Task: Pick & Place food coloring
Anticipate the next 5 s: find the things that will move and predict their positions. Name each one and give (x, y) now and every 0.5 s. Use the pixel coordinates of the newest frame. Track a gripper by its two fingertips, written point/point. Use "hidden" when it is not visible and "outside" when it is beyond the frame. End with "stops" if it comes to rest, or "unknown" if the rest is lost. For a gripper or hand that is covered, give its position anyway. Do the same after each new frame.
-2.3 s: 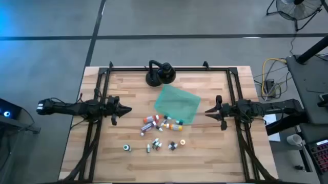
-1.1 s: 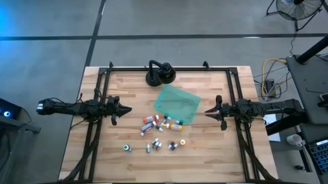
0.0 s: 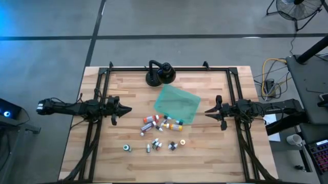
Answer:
robot's right gripper: (205, 115)/(205, 113) (205, 115)/(205, 113) (205, 115)/(205, 113) (205, 115)/(205, 113) (205, 115)/(205, 113) (205, 115)/(205, 113) (205, 115)/(205, 113) (205, 114)/(205, 112) (205, 112)/(205, 112) (212, 89)/(211, 89) (215, 85)/(215, 84)

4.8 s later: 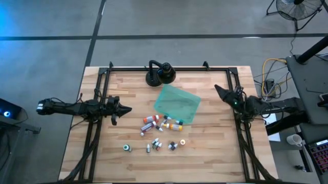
robot's left gripper: (132, 110)/(132, 110) (132, 110)/(132, 110) (132, 109)/(132, 109) (129, 99)/(129, 99) (131, 101)/(131, 101) (132, 104)/(132, 104) stops
robot's right gripper: (214, 85)/(214, 85) (215, 84)/(215, 84) (211, 85)/(211, 85) (202, 88)/(204, 87) (196, 104)/(199, 102) (194, 130)/(196, 125) (191, 144)/(192, 137) (185, 147)/(185, 137) (182, 148)/(181, 140) (182, 145)/(182, 140) (184, 140)/(185, 136)

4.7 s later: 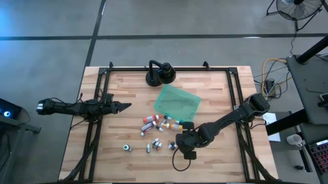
robot's left gripper: (132, 105)/(132, 105) (132, 105)/(132, 105) (132, 105)/(132, 105) (132, 105)/(132, 105) (132, 105)/(132, 105) (132, 105)/(132, 105) (132, 104)/(132, 104) (130, 101)/(130, 101) (130, 109)/(130, 109) (133, 113)/(133, 113) (129, 134)/(129, 137)
robot's right gripper: (182, 144)/(182, 140) (187, 133)/(188, 130) (190, 100)/(193, 97) (191, 105)/(193, 103) (192, 101)/(195, 98) (195, 101)/(198, 99) (193, 104)/(199, 98) (183, 108)/(189, 101) (181, 113)/(187, 107) (182, 119)/(188, 115) (183, 121)/(187, 115)

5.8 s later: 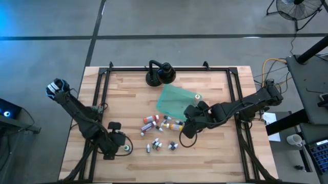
robot's left gripper: (121, 142)/(120, 146) (122, 146)/(122, 149) (122, 143)/(122, 148) (121, 142)/(120, 150) (127, 144)/(125, 152) (129, 145)/(127, 152) (128, 146)/(127, 150) (141, 124)/(142, 128) (163, 89)/(165, 92) (169, 86)/(170, 89) (167, 85)/(169, 89)
robot's right gripper: (185, 122)/(189, 116) (184, 122)/(189, 116) (184, 121)/(188, 115) (182, 119)/(187, 113) (182, 119)/(187, 113) (182, 119)/(187, 113) (182, 119)/(187, 113) (191, 113)/(196, 107) (197, 108)/(203, 102) (199, 108)/(205, 104) (199, 108)/(205, 105)

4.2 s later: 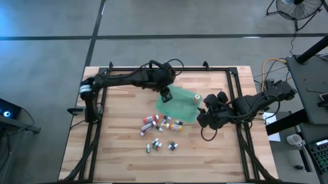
red food coloring bottle: (151, 119) (151, 119) (151, 119) (151, 119) (151, 119) (151, 119) (151, 119) (152, 119) (152, 119) (149, 114) (156, 109)
robot's left gripper: (166, 87)/(168, 89) (168, 87)/(170, 90) (167, 85)/(169, 88) (163, 82)/(166, 88) (142, 119)/(140, 125) (140, 130)/(140, 137) (145, 113)/(147, 119) (145, 115)/(146, 121) (148, 115)/(149, 121) (145, 112)/(146, 116) (154, 113)/(155, 116)
robot's right gripper: (198, 108)/(204, 102) (199, 108)/(205, 104) (199, 108)/(205, 105) (199, 109)/(206, 105) (198, 112)/(204, 107) (197, 114)/(203, 109) (196, 115)/(201, 110) (193, 117)/(199, 112) (193, 117)/(199, 112) (190, 119)/(195, 114) (178, 120)/(179, 111)

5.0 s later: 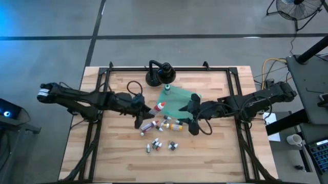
red food coloring bottle: (156, 109) (165, 120) (167, 121) (169, 119) (169, 119) (170, 120) (171, 120) (171, 119) (173, 117) hidden hidden
robot's left gripper: (154, 113)/(155, 116) (161, 120)/(162, 123) (166, 120)/(166, 124) (166, 118)/(167, 122) (166, 120)/(167, 123) (168, 121)/(168, 124) (168, 121)/(168, 124) (168, 121)/(168, 124) (167, 116)/(168, 123) (155, 114)/(157, 121) (153, 114)/(156, 121)
robot's right gripper: (178, 120)/(179, 111) (176, 119)/(177, 111) (174, 122)/(175, 114) (175, 124)/(176, 116) (174, 122)/(176, 114) (172, 122)/(174, 114) (173, 122)/(175, 115) (174, 121)/(175, 117) (174, 120)/(175, 117) (187, 111)/(188, 108) (193, 114)/(195, 112)

